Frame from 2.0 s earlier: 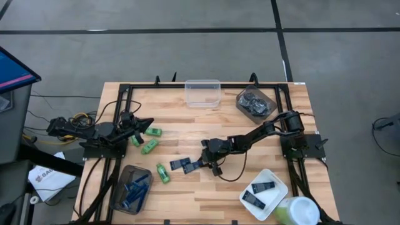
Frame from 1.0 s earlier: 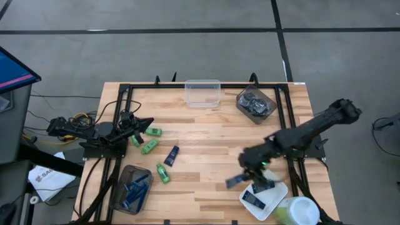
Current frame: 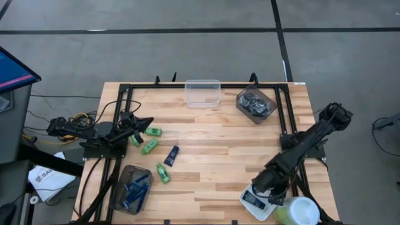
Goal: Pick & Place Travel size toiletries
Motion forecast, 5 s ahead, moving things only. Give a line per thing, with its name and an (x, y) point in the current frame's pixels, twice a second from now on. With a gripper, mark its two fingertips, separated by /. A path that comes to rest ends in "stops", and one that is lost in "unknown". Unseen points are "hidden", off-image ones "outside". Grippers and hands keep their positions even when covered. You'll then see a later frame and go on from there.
dark blue tube: (171, 156) (171, 156) (171, 156) (171, 156) (171, 156) (171, 156) (171, 156) (170, 151) (202, 151) (245, 171) (265, 190)
robot's right gripper: (282, 199)/(283, 194) (275, 199)/(277, 189) (215, 158)/(212, 148) (185, 147)/(179, 138) (177, 152)/(170, 144) (180, 154)/(173, 148) (178, 152)/(175, 149) (178, 148)/(175, 144) (211, 147)/(209, 144) (257, 169)/(255, 164) (272, 189)/(269, 184)

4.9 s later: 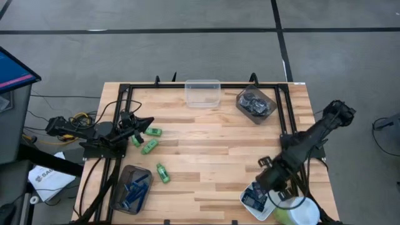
dark blue tube: (264, 189) (268, 195) stops
robot's left gripper: (154, 118)/(154, 118) (154, 118)/(154, 118) (154, 118)/(154, 118) (154, 118)/(154, 118) (154, 117)/(154, 118) (154, 117)/(154, 117) (151, 115)/(151, 115) (136, 98)/(136, 99) (169, 114)/(171, 124) (143, 122)/(152, 126) (137, 131)/(147, 134)
robot's right gripper: (272, 188)/(269, 183) (274, 192)/(270, 185) (265, 171)/(262, 163) (275, 133)/(275, 133) (275, 134)/(275, 134) (260, 146)/(260, 146) (259, 158)/(259, 158) (254, 157)/(254, 157) stops

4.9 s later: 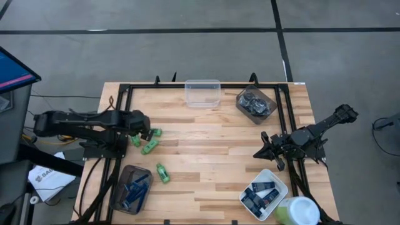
small green bottle: (152, 132) (152, 132) (159, 131) (162, 131) (163, 131) (164, 129) (170, 122) (176, 116) (189, 102) (202, 89) (201, 94)
robot's left gripper: (138, 129)/(148, 132) (146, 130)/(153, 135) (153, 127)/(159, 134) (161, 123)/(164, 132) (160, 127)/(162, 136) (160, 129)/(161, 136) (161, 128)/(162, 133) (173, 115)/(175, 120) (189, 94)/(191, 98) (199, 89)/(202, 93) (198, 93)/(201, 98)

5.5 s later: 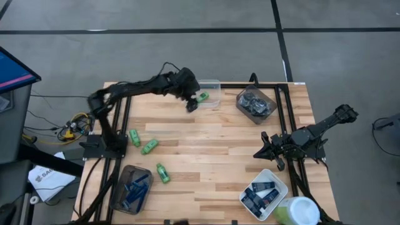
robot's left gripper: (197, 95)/(200, 102) (176, 131)/(180, 141) (157, 152)/(164, 156) (152, 161)/(160, 164) (152, 163)/(160, 165) (159, 163)/(164, 170) (163, 165)/(159, 173) (160, 161)/(153, 167) (160, 160)/(152, 165) (164, 163)/(157, 168) (164, 165)/(158, 169)

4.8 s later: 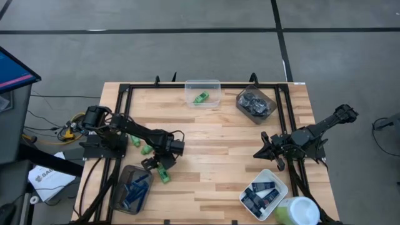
small green bottle: (163, 173) (164, 175) (169, 174) (193, 146) (208, 113) (205, 99) (201, 93) (199, 92) stops
robot's left gripper: (164, 164)/(157, 169) (164, 166)/(160, 169) (167, 164)/(164, 166) (185, 145)/(184, 149) (198, 112)/(199, 116) (192, 86)/(194, 89) (192, 91)/(194, 94) (192, 92)/(194, 96) (172, 99)/(178, 107) (147, 127)/(155, 133) (139, 144)/(146, 151)

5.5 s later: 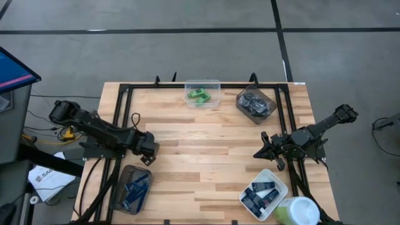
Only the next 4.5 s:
small green bottle: (149, 147) (149, 147) (151, 146) (159, 141) (176, 122) (193, 98) (202, 98) (208, 100) stops
robot's left gripper: (140, 149)/(147, 156) (141, 152)/(147, 158) (144, 154)/(146, 156) (150, 153)/(152, 155) (172, 131)/(174, 132) (190, 103)/(193, 105) (199, 100)/(201, 101) (198, 99)/(202, 102) (171, 93)/(178, 98) (155, 135)/(158, 142)

